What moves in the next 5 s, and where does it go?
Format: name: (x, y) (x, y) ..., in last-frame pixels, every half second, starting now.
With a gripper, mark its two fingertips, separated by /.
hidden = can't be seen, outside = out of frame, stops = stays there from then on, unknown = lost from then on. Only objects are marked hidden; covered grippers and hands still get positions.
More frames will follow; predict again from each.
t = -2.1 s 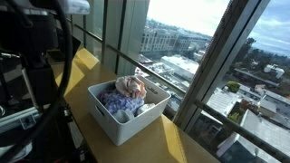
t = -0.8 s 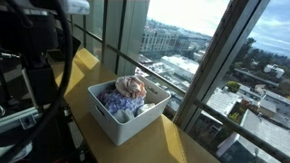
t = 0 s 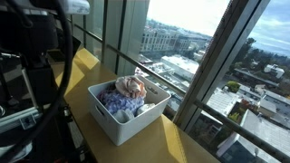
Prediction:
purple checkered cloth: (121, 102) (121, 102) (121, 102) (121, 102) (121, 102) (121, 102) (120, 103) (120, 105) (120, 105) (119, 100) (113, 79)
peach cloth: (131, 87) (131, 87) (131, 87) (131, 87) (131, 87) (131, 88) (133, 92) (138, 98) (140, 99) (141, 89) (135, 62)
gripper: (51, 115)/(42, 93) (51, 115)/(42, 93) (66, 104)/(53, 86) (104, 77)/(88, 68) (118, 64)/(102, 60) (130, 81)/(115, 78) (133, 93)/(119, 90) (133, 113)/(119, 109) (130, 113)/(123, 111) (126, 101)/(126, 101) (128, 68)/(128, 68)

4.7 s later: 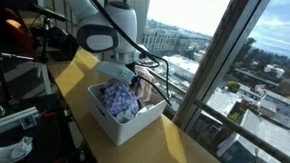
purple checkered cloth: (120, 97) (108, 62) (96, 28) (81, 46) (91, 69) (93, 86) (90, 91) stops
peach cloth: (142, 83) (130, 44) (117, 5) (102, 25) (111, 54) (115, 76) (109, 81) (110, 82) (111, 84) stops
gripper: (128, 89)/(128, 89) (126, 46)/(126, 46) (102, 9)/(102, 9) (89, 30)/(89, 30) (98, 57)/(98, 57) (103, 81)/(103, 81) (95, 87)/(95, 87) (104, 82)/(97, 80) (116, 66)/(102, 63) (130, 74)/(114, 70) (136, 88)/(121, 84)

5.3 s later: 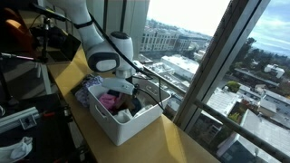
pink cloth: (110, 100) (110, 101) (110, 102) (108, 89) (105, 74) (101, 59) (85, 55) (83, 67) (84, 78) (85, 78) (87, 76)
brown plush toy: (125, 97) (125, 99) (125, 100) (120, 85) (114, 67) (108, 50) (91, 48) (90, 61) (93, 76) (98, 76) (104, 76)
gripper: (133, 97)/(119, 94) (130, 106)/(117, 102) (128, 109)/(117, 106) (126, 106)/(123, 105) (128, 81)/(128, 81) (109, 48)/(109, 48) (92, 45)/(92, 45) (91, 62)/(91, 62) (93, 77)/(93, 77) (100, 77)/(94, 76) (110, 67)/(97, 65)

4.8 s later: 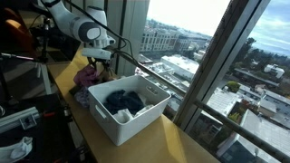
white plastic basket: (128, 108) (128, 108) (128, 108) (128, 108) (128, 108) (128, 108) (129, 109) (131, 112) stops
brown plush toy: (103, 75) (105, 78) (106, 78) (106, 78) (106, 78) (106, 78) (106, 79) stops
dark blue cloth: (124, 102) (124, 102) (124, 102) (124, 102) (124, 102) (124, 104) (126, 105) (128, 107) (130, 106) (129, 88) (125, 56)
small white cloth: (145, 107) (145, 107) (145, 107) (145, 107) (145, 107) (144, 110) (143, 113) (143, 115) (141, 110) (137, 83) (132, 41)
white towel: (124, 117) (124, 117) (124, 117) (124, 117) (124, 117) (124, 117) (124, 119) (123, 122) stops
gripper: (107, 71)/(96, 70) (111, 64)/(97, 63) (121, 64)/(106, 63) (144, 79)/(128, 78) (146, 98)/(131, 97) (150, 113)/(136, 112) (150, 116)/(140, 116) (147, 118)/(145, 118) (149, 113)/(146, 112) (144, 74)/(142, 73) (142, 27)/(139, 28)

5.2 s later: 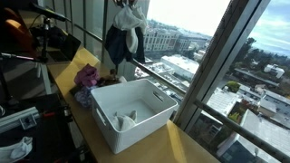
dark blue cloth: (123, 43) (95, 56) (86, 71) (84, 78) stops
small white cloth: (130, 24) (104, 39) (93, 56) (89, 68) (91, 75) (93, 77) (92, 77) (92, 76) (92, 76) hidden hidden
white towel: (125, 122) (125, 122) (125, 122) (125, 122) (125, 122) (125, 122) (125, 122) (125, 122) (125, 122) (124, 123) (126, 108)
gripper: (131, 13)/(128, 13) (103, 28)/(100, 28) (94, 48)/(91, 48) (90, 60)/(88, 59) (95, 70)/(92, 70) (108, 67)/(98, 66) (127, 62)/(111, 61) (137, 91)/(120, 87) (131, 118)/(114, 113) (126, 127)/(112, 124) (122, 117)/(118, 117)

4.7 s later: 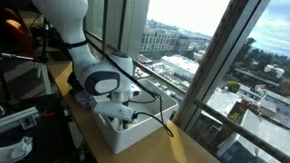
white towel: (124, 123) (127, 100) (130, 77) (132, 56) (108, 53) (92, 56) (86, 67) (85, 71) (87, 72) (89, 71) (89, 71)
gripper: (124, 127)/(113, 125) (120, 105)/(119, 105) (131, 65)/(130, 65) (137, 17)/(137, 17) (112, 7)/(111, 7) (94, 30)/(93, 30) (80, 47)/(79, 47) (81, 57)/(81, 57) (92, 58)/(91, 58) (104, 62)/(104, 62) (112, 65)/(107, 64)

